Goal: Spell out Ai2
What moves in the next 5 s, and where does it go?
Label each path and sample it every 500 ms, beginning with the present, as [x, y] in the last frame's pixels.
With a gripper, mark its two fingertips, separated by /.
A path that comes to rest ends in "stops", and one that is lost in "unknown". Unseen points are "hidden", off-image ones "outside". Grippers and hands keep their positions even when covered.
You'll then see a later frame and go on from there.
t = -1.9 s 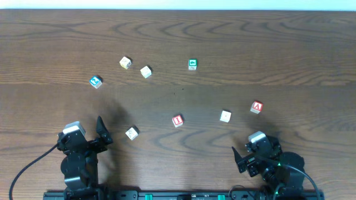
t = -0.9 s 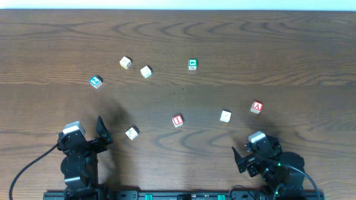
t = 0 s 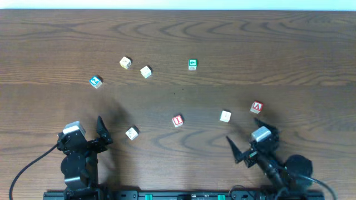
robot's right gripper: [228, 137]/[254, 121] [218, 149]/[233, 129] [211, 125]/[221, 108] [172, 108]/[190, 97] [167, 120]/[185, 105] [174, 126]/[189, 114] [174, 129]/[182, 122] [174, 125]/[179, 120] [163, 100]/[169, 96] [180, 69]/[187, 68] [184, 79]/[190, 78]

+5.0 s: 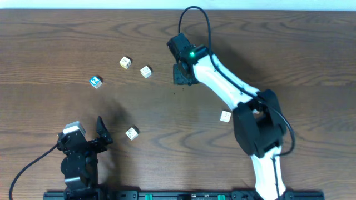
robot's right gripper: [184, 79]/[190, 78] [180, 82]/[187, 82] [179, 88]/[185, 88] [183, 90]/[189, 90] [181, 89]/[188, 90] [180, 89]/[189, 90] [172, 87]/[197, 88] [178, 35]/[211, 28] [243, 59]/[276, 64] [243, 100]/[267, 106] [242, 107]/[261, 114]

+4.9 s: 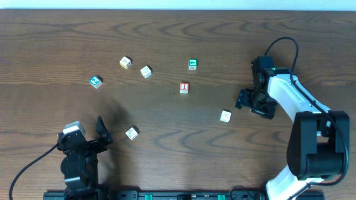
red letter A block: [256, 107] [256, 107] [255, 107] [254, 107] hidden hidden [170, 85] hidden [170, 88] stops
robot's right gripper: [241, 108]/[261, 115] [244, 104]/[260, 110] [250, 105]/[259, 108] [250, 105]/[256, 107] [200, 50]/[207, 50] [166, 80]/[172, 79] [168, 87]/[174, 87] [167, 86]/[174, 86] [168, 89]/[174, 89] [168, 88]/[174, 88] [166, 88]/[177, 88]

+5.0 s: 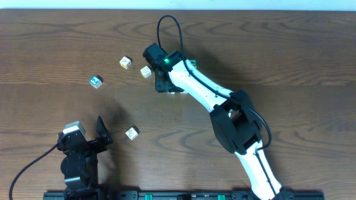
robot's left gripper: [72, 127]/[99, 118] [72, 127]/[99, 118] [72, 127]/[99, 118] [72, 126]/[99, 118] [72, 127]/[99, 118] [80, 126]/[103, 116] [93, 127]/[115, 118] [60, 100]/[90, 93] [81, 88]/[106, 85] [83, 80]/[106, 70] [81, 83]/[101, 67]
robot's right gripper: [166, 88]/[177, 88] [166, 88]/[177, 88] [165, 85]/[179, 85] [156, 28]/[173, 26] [186, 33]/[215, 23] [184, 63]/[212, 48] [237, 103]/[273, 87] [227, 96]/[260, 81] [228, 93]/[261, 78] [244, 86]/[279, 76] [245, 83]/[279, 75]

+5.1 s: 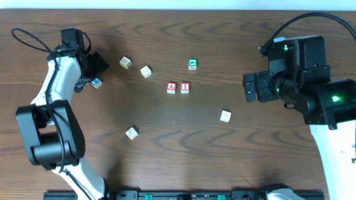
robot's left gripper: [83, 84]/[103, 68] [91, 86]/[104, 74] [94, 89]/[106, 77] [93, 88]/[103, 78] [94, 87]/[100, 81] [94, 89]/[99, 84] [110, 58]/[116, 55] [183, 70]/[190, 70] [198, 88]/[204, 89] stops
robot's right gripper: [244, 82]/[279, 75] [244, 83]/[279, 75] [244, 83]/[279, 75] [244, 83]/[279, 75] [244, 83]/[279, 75] [244, 80]/[278, 72] [268, 65]/[307, 62] [307, 73]/outside [315, 86]/outside stops

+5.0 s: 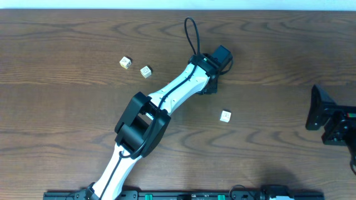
robot's left gripper: [197, 88]/[203, 89] [196, 91]/[202, 91] [194, 90]/[203, 91] [191, 87]/[200, 88] [190, 87]/[200, 87] [191, 86]/[200, 88] [191, 85]/[201, 87] [192, 79]/[205, 82] [154, 38]/[171, 38] [115, 46]/[115, 46] [145, 76]/[146, 76]
robot's right gripper: [315, 86]/outside [315, 86]/outside [315, 86]/outside [315, 86]/outside [315, 86]/outside [314, 84]/outside [314, 84]/outside [314, 84]/outside [289, 65]/[332, 67] [248, 62]/[249, 62] [229, 65]/[229, 65]

